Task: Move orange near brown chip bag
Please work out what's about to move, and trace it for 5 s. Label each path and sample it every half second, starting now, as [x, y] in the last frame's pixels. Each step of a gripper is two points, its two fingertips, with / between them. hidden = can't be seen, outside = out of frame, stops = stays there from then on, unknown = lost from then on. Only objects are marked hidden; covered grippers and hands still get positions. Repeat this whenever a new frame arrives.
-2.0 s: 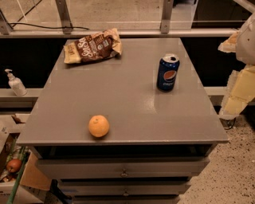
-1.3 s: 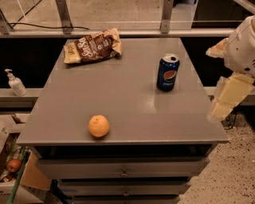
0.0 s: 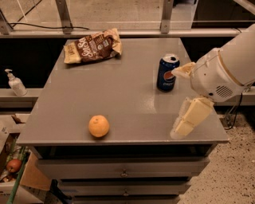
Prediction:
orange: [99, 126] [99, 126] [99, 126] [99, 126] [99, 126] [100, 125] [102, 122] [111, 101] [116, 91] [117, 86] [119, 76]
robot gripper: [172, 72]/[174, 136] [151, 81]/[147, 146] [129, 89]/[120, 152] [116, 94]/[106, 155] [103, 99]/[92, 158] [96, 108]/[88, 149] [94, 114]/[91, 135] [105, 94]/[101, 112] [110, 84]/[105, 102] [111, 79]/[107, 96] [114, 69]/[109, 86]

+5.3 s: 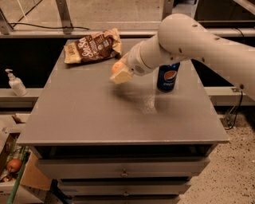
orange: [120, 70] [117, 60] [113, 51] [112, 53] [112, 55] [112, 53] [112, 53] [115, 55] stops
robot gripper: [116, 63]/[111, 78] [114, 55]/[108, 69] [111, 47]/[105, 60] [111, 48]/[105, 62] [111, 49]/[104, 63] [111, 48]/[104, 62] [112, 45]/[104, 61] [113, 39]/[102, 67] [114, 35]/[100, 71] [121, 34]/[105, 69] [130, 31]/[113, 66]

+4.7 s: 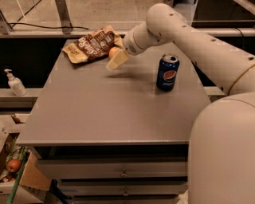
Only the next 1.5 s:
robot gripper: [123, 34]/[107, 69] [133, 30]/[116, 64] [138, 29]/[121, 65] [139, 30]/[125, 69]

